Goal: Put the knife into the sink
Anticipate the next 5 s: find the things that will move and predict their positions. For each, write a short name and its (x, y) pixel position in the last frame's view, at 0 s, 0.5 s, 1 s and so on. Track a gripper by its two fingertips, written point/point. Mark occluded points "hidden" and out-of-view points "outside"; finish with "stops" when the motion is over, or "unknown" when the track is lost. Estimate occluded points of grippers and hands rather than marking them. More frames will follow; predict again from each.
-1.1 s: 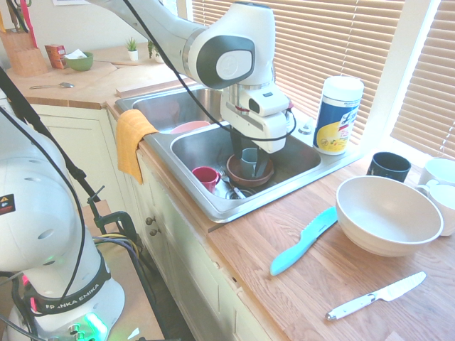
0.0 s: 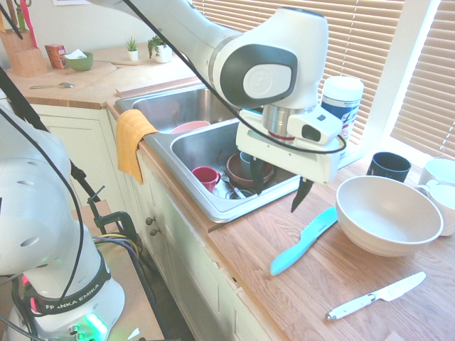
blue plastic knife: (306, 239) (306, 239) (306, 239) (306, 239) (302, 235) (299, 232) (299, 224) (297, 195) (293, 159) (260, 132) (244, 153)
gripper: (295, 207)/(261, 192) (310, 242)/(277, 221) (310, 257)/(278, 235) (312, 254)/(279, 232) (308, 248)/(286, 233) (302, 241)/(292, 235) (299, 238)/(294, 234) (296, 204)/(291, 201) (299, 164)/(293, 162) (254, 130)/(249, 128) (234, 149)/(232, 147)

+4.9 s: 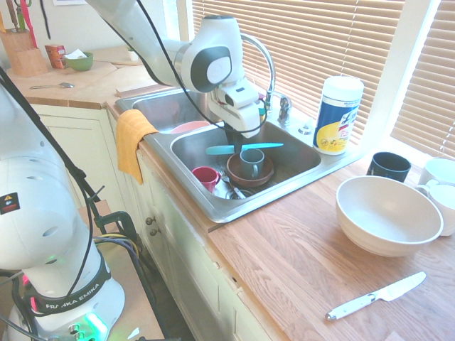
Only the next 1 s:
blue plastic knife: (242, 148) (253, 183) hidden
gripper: (235, 146)/(233, 143) (246, 181)/(244, 178) (251, 190)/(248, 188)

